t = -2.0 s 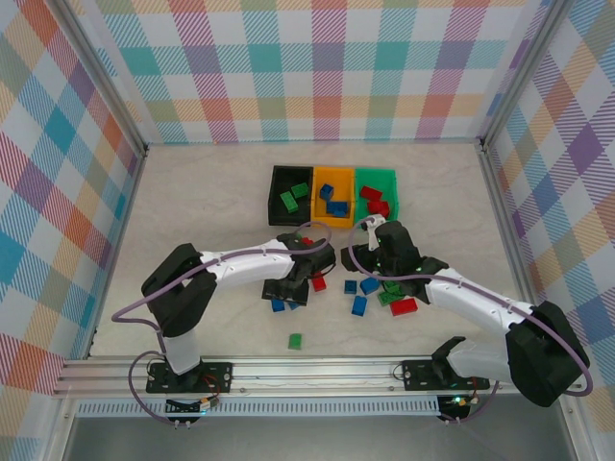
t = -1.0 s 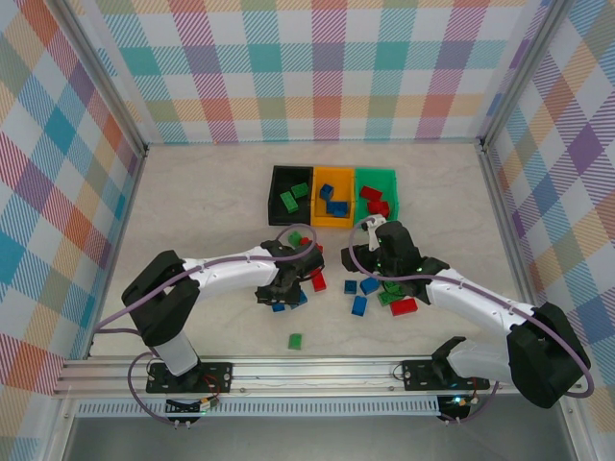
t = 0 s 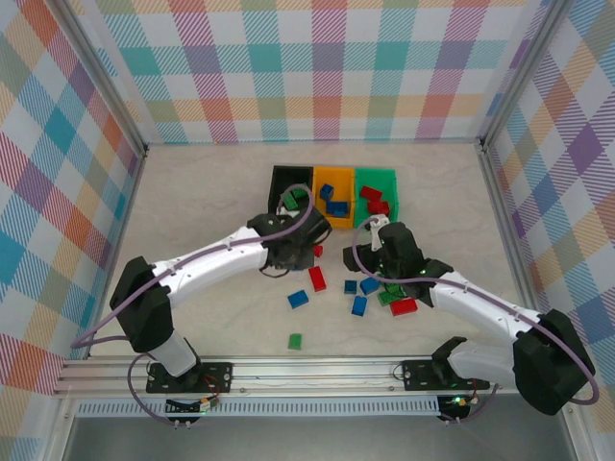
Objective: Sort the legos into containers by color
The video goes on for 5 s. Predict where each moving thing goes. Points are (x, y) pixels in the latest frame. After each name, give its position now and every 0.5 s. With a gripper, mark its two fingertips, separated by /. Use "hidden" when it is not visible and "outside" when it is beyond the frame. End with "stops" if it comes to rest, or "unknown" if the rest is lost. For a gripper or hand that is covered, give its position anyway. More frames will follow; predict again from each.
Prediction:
blue lego brick: (298, 263) hidden hidden (343, 194) stops
blue lego brick: (359, 305) (359, 305) (359, 305) (359, 305) (359, 305) (359, 307) (358, 309) (354, 303) (347, 271) (338, 225) (330, 200)
robot's left gripper: (289, 257)/(299, 257) (328, 187)/(338, 186) (317, 197)/(337, 196) (284, 260)/(306, 261) (248, 281)/(268, 277) (247, 281)/(267, 276) (248, 283)/(268, 279) (255, 284)/(274, 280) (270, 285)/(288, 282) (289, 293)/(309, 293) (279, 296)/(304, 294)
robot's right gripper: (346, 251)/(367, 247) (355, 249)/(376, 246) (351, 249)/(372, 246) (343, 266)/(362, 263) (351, 305)/(372, 304) (349, 305)/(370, 304) (345, 307)/(364, 305) (347, 303)/(357, 302) (336, 270)/(346, 269) (329, 212)/(338, 212) (320, 191)/(337, 190)

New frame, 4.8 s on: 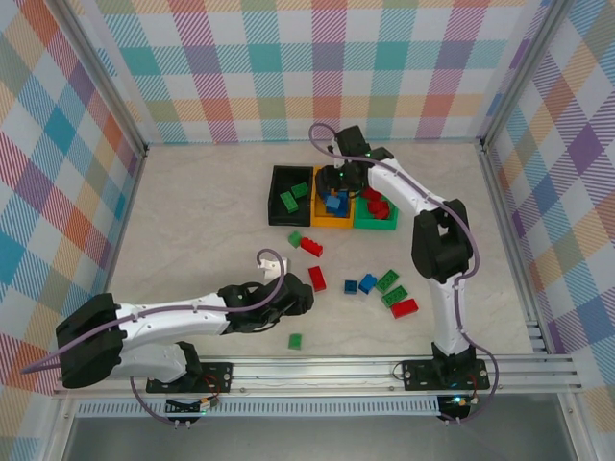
robot's left gripper: (283, 295)/(306, 293) (274, 297)/(303, 299) (287, 294)/(315, 297) (287, 303)/(312, 301) (292, 298)/(306, 297) (305, 257)/(320, 256) (320, 205)/(335, 203) (322, 201)/(345, 198) (308, 230)/(331, 229) (276, 262)/(299, 260) (259, 273)/(281, 269)
robot's right gripper: (319, 186)/(336, 186) (324, 233)/(342, 229) (346, 265)/(363, 261) (345, 261)/(362, 257) (344, 260)/(362, 256) (350, 255)/(368, 252) (358, 252)/(376, 251) (357, 252)/(376, 251) (356, 254)/(374, 253) (350, 267)/(368, 265) (356, 280)/(375, 278)

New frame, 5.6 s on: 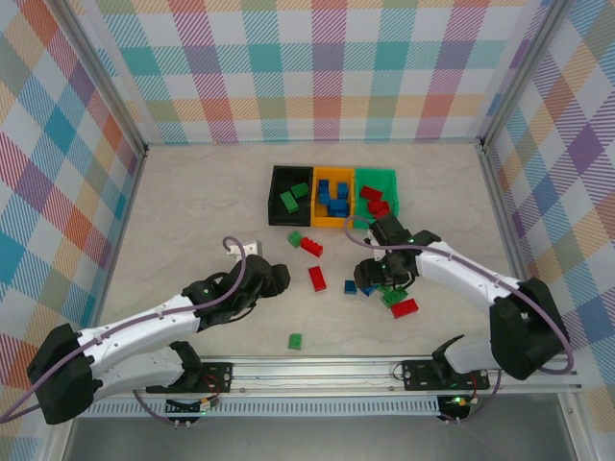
square blue lego brick: (369, 286) (362, 289) (357, 290) hidden (432, 275) (456, 276) (455, 275) (450, 271) (445, 267) (411, 239) (358, 196)
square blue lego brick: (351, 286) (340, 268) (333, 255) (332, 247) (331, 233) stops
robot's left gripper: (260, 276)/(283, 271) (262, 277)/(284, 273) (260, 278)/(282, 273) (263, 281)/(285, 276) (266, 289)/(288, 286) (280, 286)/(302, 285) (304, 295)/(325, 295) (314, 295)/(334, 296) (315, 292)/(336, 294) (300, 288)/(322, 288) (281, 287)/(303, 285)
robot's right gripper: (361, 282)/(382, 279) (352, 291)/(372, 284) (351, 287)/(363, 282) (334, 213)/(346, 211) (341, 220)/(354, 219) (408, 256)/(440, 270) (444, 263)/(470, 288) (439, 264)/(462, 283) (451, 267)/(456, 273) (414, 249)/(420, 254) (353, 191)/(362, 194)

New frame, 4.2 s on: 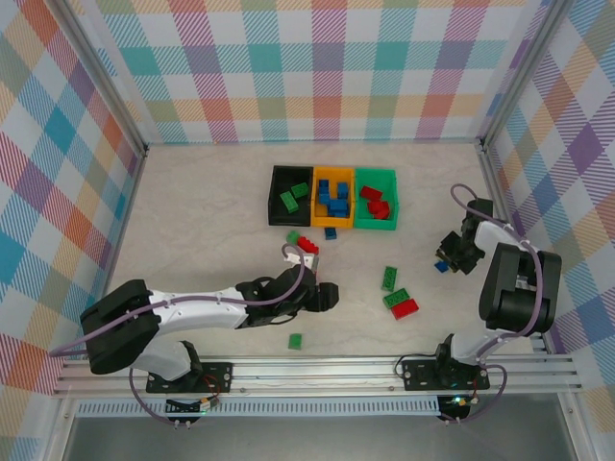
square blue lego brick: (443, 265) (390, 222) (341, 182) (344, 180) (344, 180) (344, 180) (344, 180) hidden hidden (344, 180) (344, 180)
square blue lego brick: (331, 233) (331, 233) (331, 233) (331, 233) hidden hidden hidden hidden hidden hidden (327, 198)
robot's left gripper: (313, 290)/(335, 292) (289, 288)/(311, 286) (279, 288)/(301, 285) (287, 277)/(314, 276) (311, 250)/(337, 252) (321, 235)/(343, 238) (323, 233)/(338, 235) (321, 240)/(332, 241) (329, 196)/(344, 197) (308, 226)/(328, 228) (306, 242)/(327, 243)
robot's right gripper: (442, 260)/(445, 264) (381, 219)/(389, 223) (334, 176)/(345, 179) (331, 205)/(349, 207) (361, 249)/(378, 249) (376, 248)/(391, 250) (378, 244)/(393, 246) (378, 243)/(393, 245) (377, 243)/(393, 245) (378, 243)/(393, 245) (380, 269)/(397, 273)

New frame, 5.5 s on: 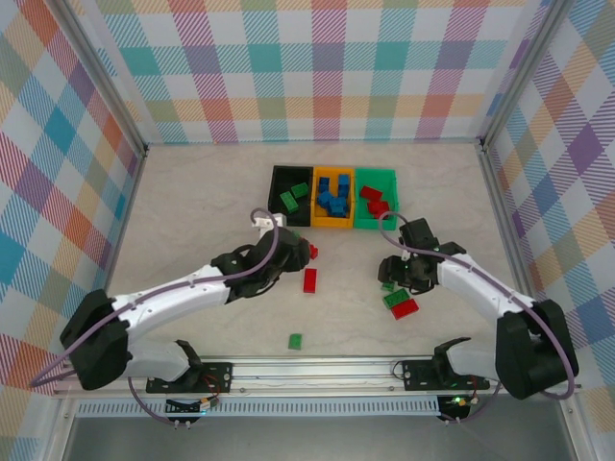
long green lego brick: (389, 279) (387, 279) (370, 260) (323, 215) (292, 196) stops
long red lego brick: (307, 247) (307, 247) (307, 247) (307, 247) (307, 247) (307, 247) (307, 248) (312, 254) (315, 257) hidden (365, 198)
robot's left gripper: (280, 249)/(302, 247) (243, 261)/(269, 256) (231, 278)/(257, 272) (239, 288)/(265, 281) (252, 291)/(276, 285) (255, 293)/(280, 287) (261, 286)/(286, 280) (255, 288)/(280, 282) (258, 290)/(283, 284) (267, 292)/(292, 287) (291, 290)/(317, 287)
robot's right gripper: (384, 276)/(403, 281) (379, 278)/(391, 280) (365, 260)/(371, 261) (306, 205)/(312, 205) (286, 189)/(299, 188) (300, 239)/(314, 235) (301, 250)/(314, 243) (305, 253)/(312, 249) (319, 269)/(328, 265) (347, 234)/(356, 233) (361, 187)/(378, 190)

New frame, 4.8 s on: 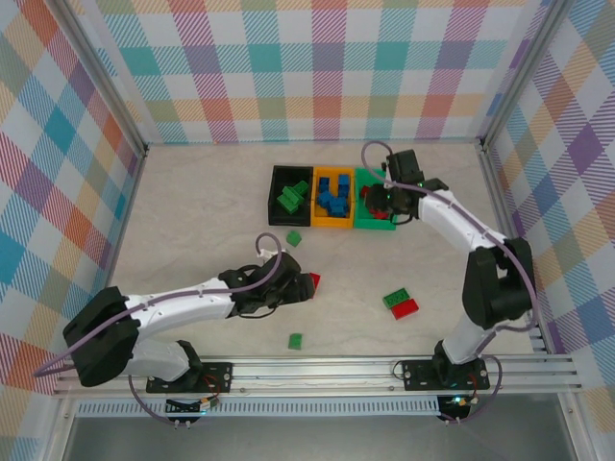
long red lego brick: (310, 285) hidden (310, 285) (310, 285) (309, 284) hidden hidden hidden (375, 195) stops
robot's left gripper: (282, 290)/(307, 286) (296, 289)/(323, 287) (298, 279)/(324, 281) (297, 283)/(320, 287) (304, 288)/(315, 289) (319, 268)/(330, 270) (355, 217)/(366, 217) (373, 196)/(389, 192) (357, 216)/(377, 211) (344, 246)/(364, 244) (327, 268)/(347, 268)
robot's right gripper: (369, 201)/(380, 203) (361, 207)/(377, 210) (381, 248)/(399, 251) (389, 264)/(408, 267) (388, 260)/(407, 263) (387, 261)/(406, 264) (388, 260)/(407, 263) (394, 260)/(413, 263) (393, 261)/(412, 265) (383, 263)/(402, 267) (386, 277)/(405, 284)

